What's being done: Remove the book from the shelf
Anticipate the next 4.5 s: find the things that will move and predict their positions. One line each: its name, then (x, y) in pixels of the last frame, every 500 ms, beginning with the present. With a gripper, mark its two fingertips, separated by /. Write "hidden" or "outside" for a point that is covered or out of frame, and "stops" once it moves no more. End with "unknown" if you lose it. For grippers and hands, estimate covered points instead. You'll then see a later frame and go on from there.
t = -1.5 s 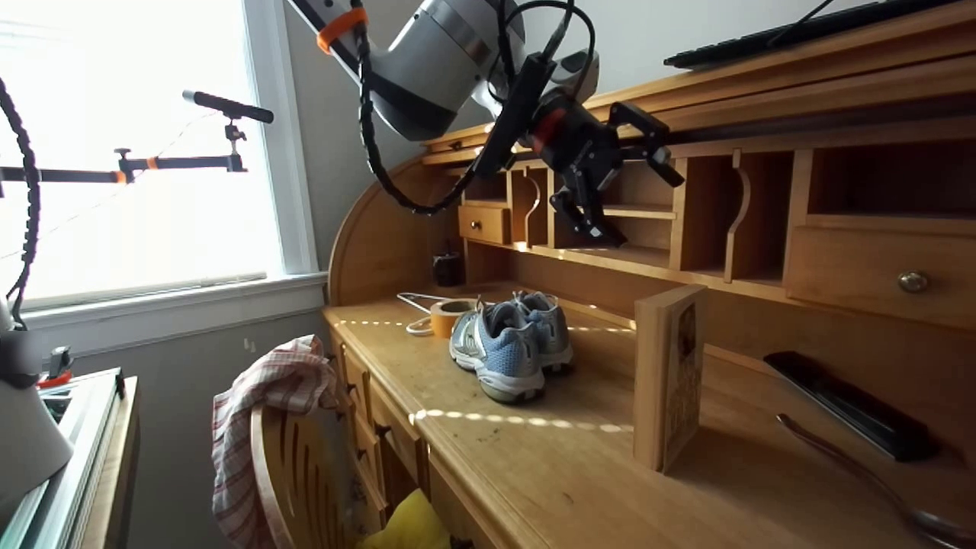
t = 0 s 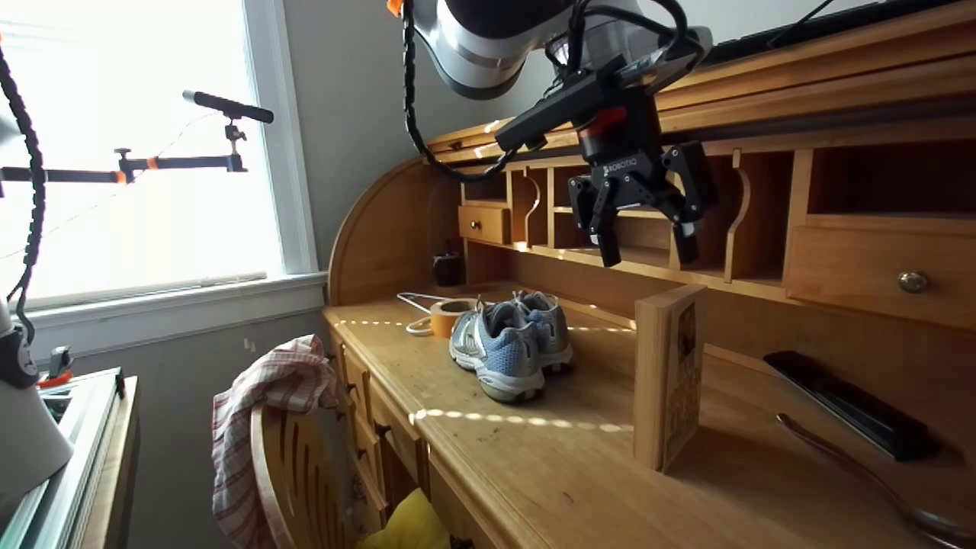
paperback book: (669, 377) (669, 377) (666, 378) (666, 384) (680, 400) (694, 427) (706, 477) stops
gripper: (690, 263)/(617, 267) (706, 294)/(625, 295) (686, 324)/(635, 322) (665, 325)/(648, 327) (681, 340)/(663, 347) (671, 357)/(640, 369) (650, 359)/(587, 379) (630, 318)/(580, 329) (616, 283)/(583, 288) (604, 245)/(579, 250)

